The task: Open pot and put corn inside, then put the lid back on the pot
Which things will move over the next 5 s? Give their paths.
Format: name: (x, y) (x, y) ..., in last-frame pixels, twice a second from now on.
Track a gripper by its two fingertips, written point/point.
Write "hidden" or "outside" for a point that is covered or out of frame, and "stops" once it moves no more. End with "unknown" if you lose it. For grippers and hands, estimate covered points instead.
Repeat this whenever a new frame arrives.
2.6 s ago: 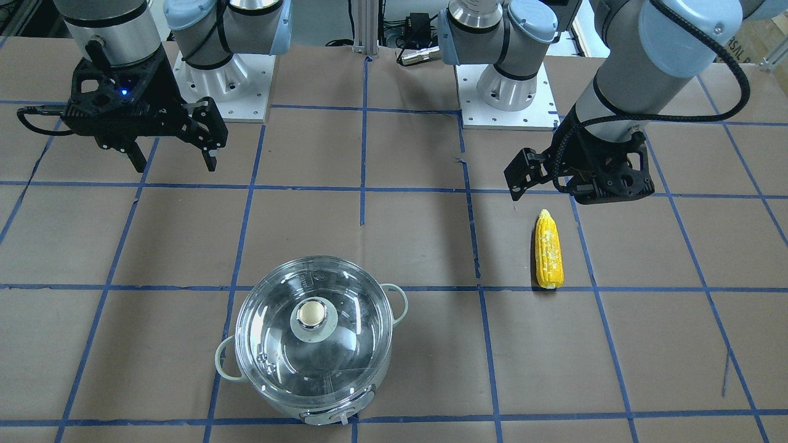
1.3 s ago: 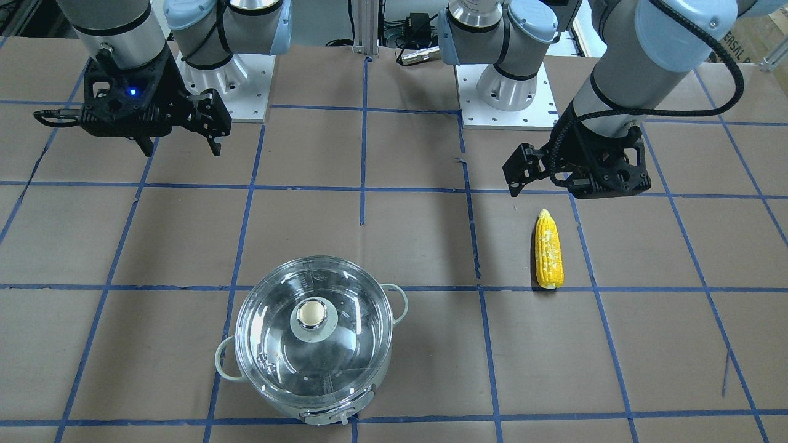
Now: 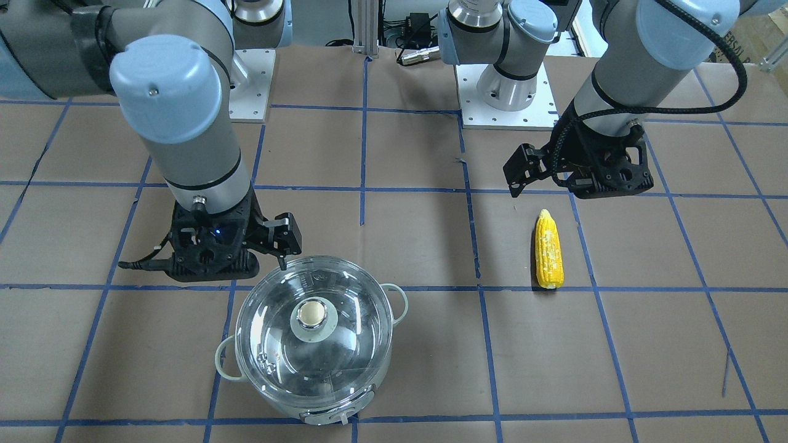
glass pot lid: (314, 327) (314, 327) (314, 327) (314, 327) (314, 327) (314, 327) (314, 327) (314, 327) (307, 321) (295, 310) (248, 281)
robot's left gripper: (566, 188)/(514, 193) (567, 187)/(515, 192) (566, 188)/(514, 193) (569, 188)/(517, 193) (575, 207)/(526, 208) (568, 236)/(521, 234) (591, 255)/(546, 247) (578, 259)/(535, 250) (568, 262)/(527, 254) (562, 265)/(523, 257) (551, 266)/(533, 263)
robot's right gripper: (282, 265)/(220, 269) (305, 297)/(246, 309) (307, 312)/(249, 309) (315, 311)/(259, 304) (328, 313)/(273, 305) (334, 320)/(280, 313) (337, 318)/(285, 312) (333, 316)/(291, 313) (328, 317)/(298, 314) (320, 303)/(286, 302) (247, 258)/(206, 261)

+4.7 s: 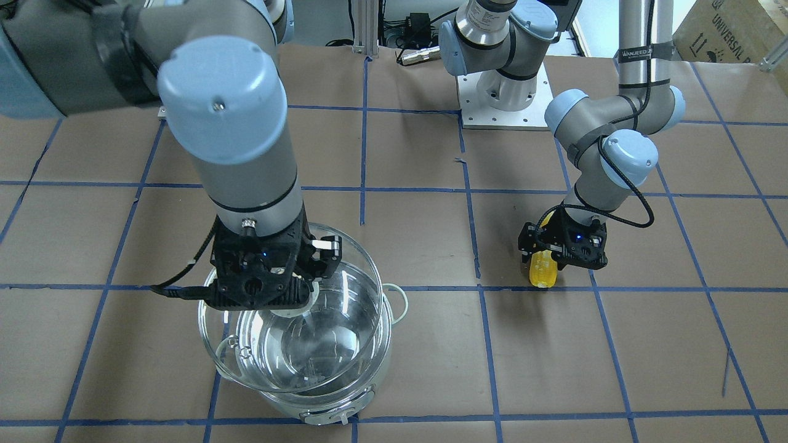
glass pot lid: (291, 306) (222, 266) (178, 224) (192, 187) (200, 187) (205, 187) (205, 186) (208, 187) (210, 187) (213, 181) (216, 191)
yellow corn cob: (544, 250) (555, 246) (565, 233) (561, 202) (502, 208) (445, 226) (390, 259) (356, 282) (332, 307) (311, 344) (309, 347)
robot's left gripper: (557, 266)/(524, 259) (553, 265)/(542, 263) (581, 245)/(571, 244) (569, 221)/(561, 222) (512, 226)/(503, 228) (455, 243)/(446, 246) (402, 275)/(394, 279) (358, 312)/(350, 316) (358, 315)/(339, 325) (374, 300)/(321, 321) (440, 285)/(381, 284)
robot's right gripper: (304, 283)/(267, 285) (213, 236)/(169, 240) (195, 183)/(153, 187) (206, 163)/(169, 167) (215, 165)/(180, 168) (216, 163)/(182, 166) (219, 157)/(184, 159) (220, 167)/(185, 170) (225, 160)/(191, 163) (226, 158)/(192, 161) (229, 171)/(197, 173)

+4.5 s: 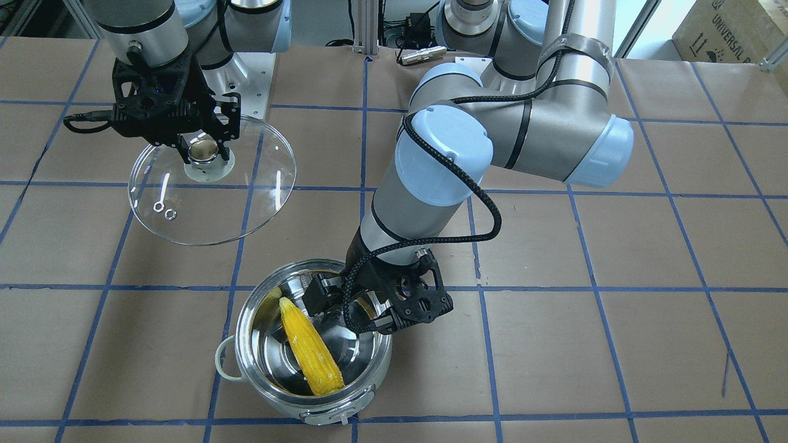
glass pot lid: (213, 181) (216, 192) (254, 236) (296, 286) (315, 312) (316, 320) stops
robot's left gripper: (377, 299)/(323, 318) (450, 282)/(391, 280) (548, 241)/(494, 237) (590, 219)/(538, 221) (592, 216)/(541, 217) (588, 207)/(536, 211) (555, 198)/(501, 201) (554, 196)/(500, 199) (558, 197)/(505, 201) stops
robot's right gripper: (226, 158)/(192, 161) (230, 173)/(197, 175) (272, 216)/(239, 218) (325, 271)/(293, 273) (329, 298)/(297, 300) (331, 309)/(299, 311) (336, 309)/(305, 311) (333, 311)/(302, 313) stops

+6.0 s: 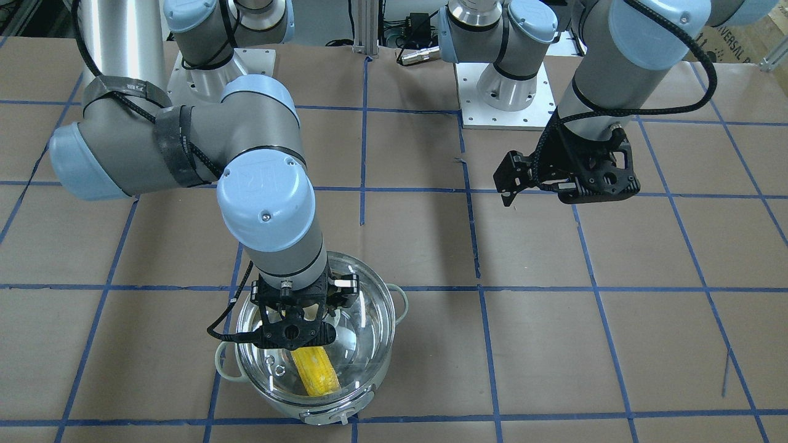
robot's right gripper: (331, 310)/(300, 312) (335, 309)/(298, 312) (343, 306)/(291, 310) (363, 302)/(308, 307) (393, 297)/(339, 302) (405, 296)/(353, 301) (413, 300)/(361, 305) (405, 305)/(353, 310) (396, 308)/(345, 314) (384, 312)/(333, 319) (382, 312)/(331, 320)

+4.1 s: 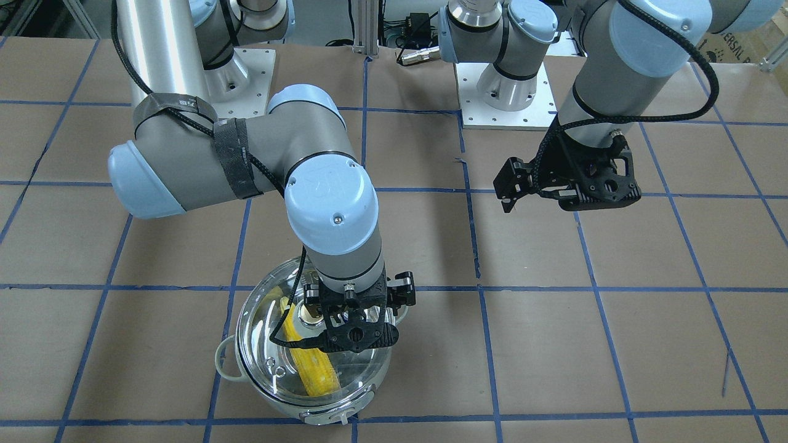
robot's right gripper: (393, 309)/(342, 315) (382, 312)/(330, 320) (384, 311)/(332, 319) (402, 305)/(348, 314) (379, 295)/(319, 304) (307, 292)/(244, 298) (252, 260)/(189, 264) (245, 210)/(181, 213) (251, 166)/(192, 169) (250, 160)/(190, 163) (248, 164)/(186, 167)

